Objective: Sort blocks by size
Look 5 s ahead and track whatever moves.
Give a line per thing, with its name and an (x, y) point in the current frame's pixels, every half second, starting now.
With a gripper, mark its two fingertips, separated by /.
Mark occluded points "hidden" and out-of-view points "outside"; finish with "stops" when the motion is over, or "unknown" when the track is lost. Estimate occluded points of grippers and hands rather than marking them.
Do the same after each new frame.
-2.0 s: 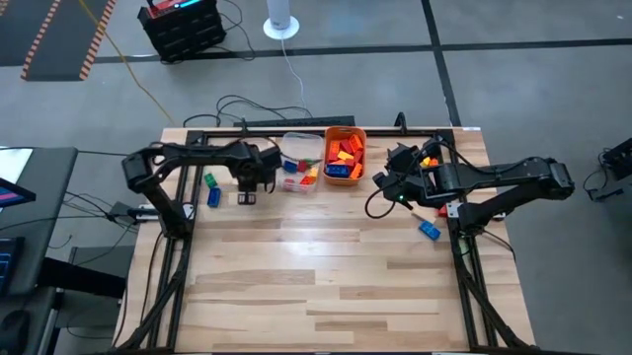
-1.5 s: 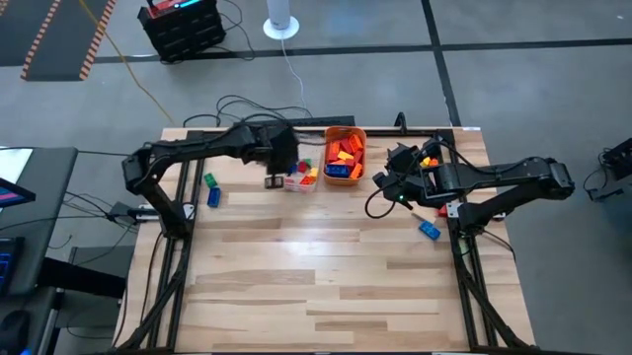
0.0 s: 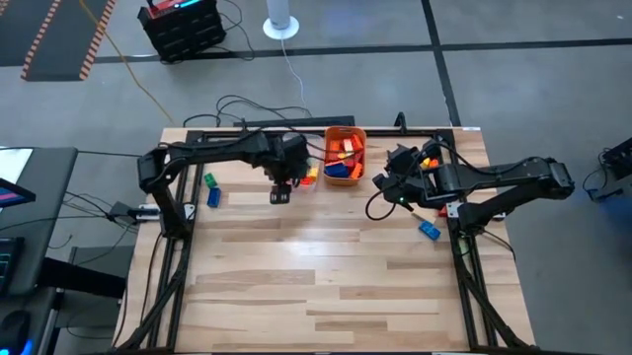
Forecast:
robot's left gripper: (288, 177)/(288, 190) (295, 172)/(294, 185) (308, 164)/(308, 177) (278, 160)/(280, 174) (217, 191)/(224, 202) (206, 188)/(216, 197) (200, 172)/(208, 183) (208, 179)/(203, 191) (217, 176)/(209, 187) stops

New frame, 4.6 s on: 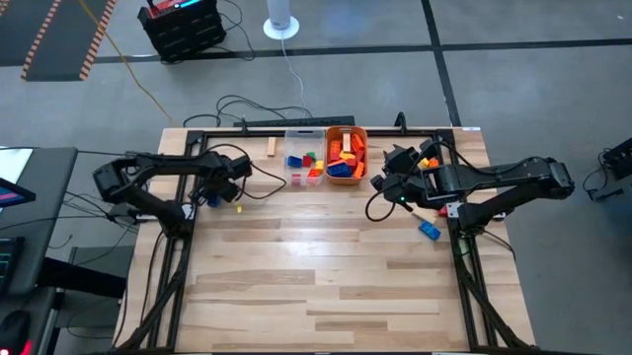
small green block: hidden (207, 179) (207, 179) hidden hidden (305, 162) stops
robot's left gripper: (216, 179)/(206, 188) (213, 178)/(203, 185) (210, 177)/(204, 182) (221, 177)/(215, 182) (283, 182)/(279, 188) (304, 156)/(303, 166) (276, 165)/(278, 180) (221, 177)/(230, 189) (208, 199)/(220, 207) (209, 198)/(221, 206) (217, 198)/(223, 202)

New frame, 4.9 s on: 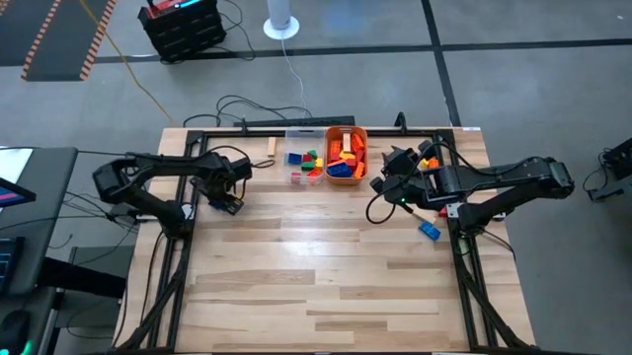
large blue block: (217, 199) hidden (310, 140) (332, 152) (343, 182) (348, 194) stops
plain wooden block: (272, 147) (272, 147) hidden hidden hidden (272, 147) (272, 147) (272, 147) (273, 147) (277, 147) (312, 154)
robot's left gripper: (214, 198)/(223, 205) (232, 185)/(237, 190) (301, 139)/(306, 146) (336, 147)/(340, 155) (340, 158)/(343, 169) (288, 144)/(293, 154) (267, 136)/(276, 142) (268, 144)/(277, 149) (267, 151)/(271, 154) (271, 146)/(275, 150) (315, 151)/(318, 157)
robot's right gripper: (383, 152)/(392, 146) (383, 152)/(392, 146) (384, 152)/(392, 145) (384, 152)/(393, 145) (384, 152)/(393, 145) (382, 161)/(390, 154) (350, 188)/(355, 179) (347, 203)/(352, 193) (348, 208)/(353, 198) (349, 214)/(354, 204) (350, 212)/(355, 203)

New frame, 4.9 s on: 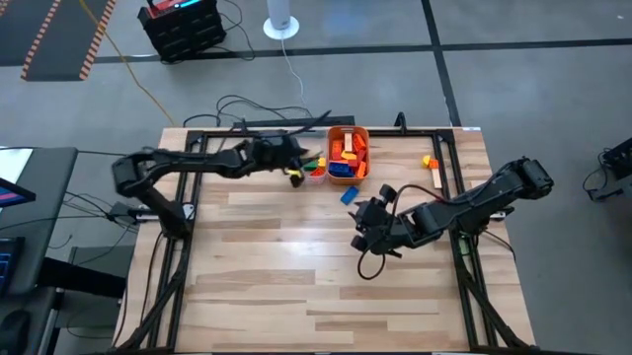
large blue block: (350, 195) (350, 195) (350, 195) (350, 195) hidden hidden hidden hidden hidden hidden (353, 139)
plain wooden block: (307, 156) (347, 143) (348, 153) (348, 153) (348, 153) (348, 152) (348, 150) (348, 150) hidden hidden (348, 151)
robot's left gripper: (310, 152)/(312, 157) (343, 143)/(345, 149) (330, 158)/(332, 175) (297, 196)/(299, 213) (293, 200)/(296, 218) (281, 191)/(287, 210) (275, 188)/(281, 206) (272, 188)/(279, 206) (271, 189)/(278, 207) stops
robot's right gripper: (350, 212)/(355, 203) (352, 212)/(357, 203) (360, 211)/(365, 201) (350, 216)/(350, 204) (350, 211)/(345, 195) (354, 203)/(348, 189) (353, 205)/(348, 195) (350, 201)/(346, 192) (347, 152)/(350, 140) (391, 149)/(397, 137) (418, 162)/(430, 155)

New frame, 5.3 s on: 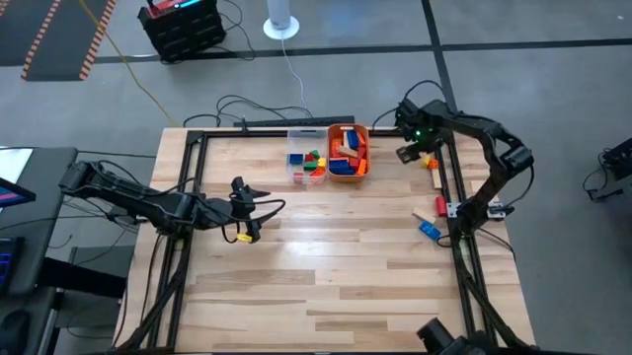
small yellow block: (427, 161) (425, 161) (423, 164) (416, 168) (408, 174) (408, 174) (408, 174) hidden (335, 159) (328, 162) (316, 167)
robot's right gripper: (415, 160)/(427, 154) (420, 168)/(427, 157) (422, 167)/(428, 156) (406, 184)/(411, 172) (401, 174)/(409, 163) (405, 177)/(415, 169) (400, 179)/(409, 172) (409, 183)/(413, 180) (363, 163)/(367, 158) (310, 165)/(313, 159) (344, 173)/(349, 159)

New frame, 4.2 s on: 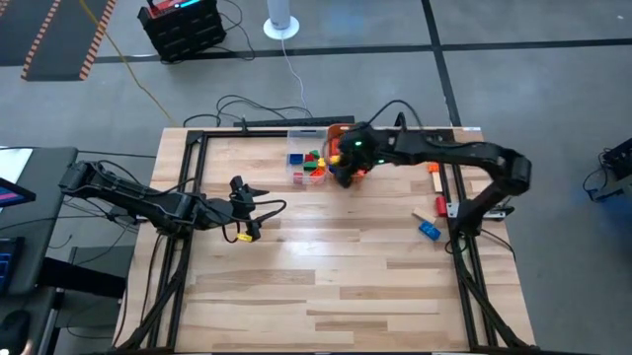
small yellow block: (335, 159) (323, 164) (312, 169) stops
small orange block: (433, 167) (433, 167) (433, 167) (433, 167) (433, 167) (433, 167) (433, 167) (433, 167) (433, 167) (429, 177) (426, 180)
robot's right gripper: (334, 165)/(338, 160) (309, 169)/(313, 159) (376, 175)/(384, 162) (415, 180)/(424, 169) (427, 173)/(431, 160) (432, 172)/(436, 159) (424, 169)/(428, 156) (427, 170)/(432, 158) (426, 175)/(432, 163) (420, 190)/(427, 179) (417, 184)/(428, 175)

